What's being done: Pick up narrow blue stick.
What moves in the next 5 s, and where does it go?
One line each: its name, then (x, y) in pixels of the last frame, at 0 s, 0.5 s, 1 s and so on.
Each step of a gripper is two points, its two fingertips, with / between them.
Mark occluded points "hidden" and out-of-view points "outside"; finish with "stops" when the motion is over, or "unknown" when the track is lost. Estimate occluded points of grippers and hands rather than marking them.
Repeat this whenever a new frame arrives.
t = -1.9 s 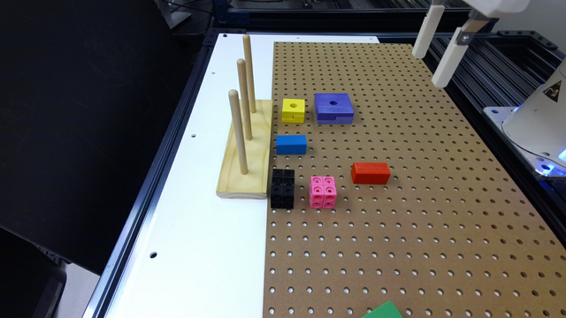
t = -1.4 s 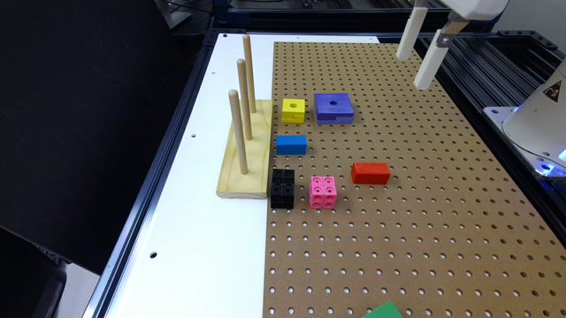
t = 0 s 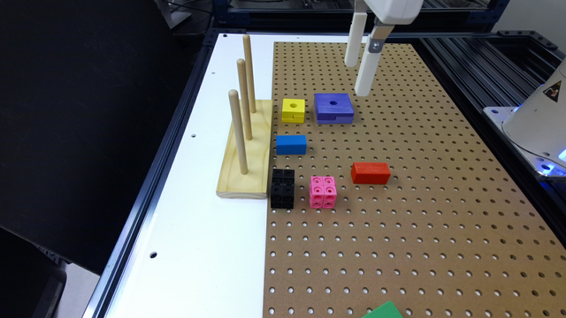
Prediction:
white two-finger gripper: (361, 94)/(350, 64) (356, 91)/(346, 62) (342, 92)/(334, 63) (333, 91)/(327, 63) (324, 98)/(320, 69) (316, 107)/(313, 77) (312, 120)/(309, 89) (309, 133)/(307, 102) (308, 139)/(306, 108) (307, 144)/(304, 114) (303, 150)/(301, 121)

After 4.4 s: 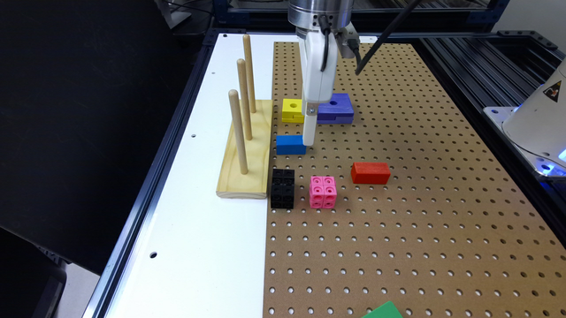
narrow blue block: (291, 145) (291, 145) (291, 145) (291, 145) (291, 145) (291, 145) (291, 146) (291, 147) (292, 141) (293, 132) (294, 119)
white two-finger gripper: (308, 143)/(305, 113) (304, 149)/(302, 119) (300, 155)/(298, 126) (297, 157)/(296, 127) (295, 165)/(295, 136) (292, 166)/(292, 138) (289, 163)/(289, 140) (287, 158)/(287, 143) (287, 153)/(288, 138) (287, 144)/(288, 128) (288, 132)/(289, 117)

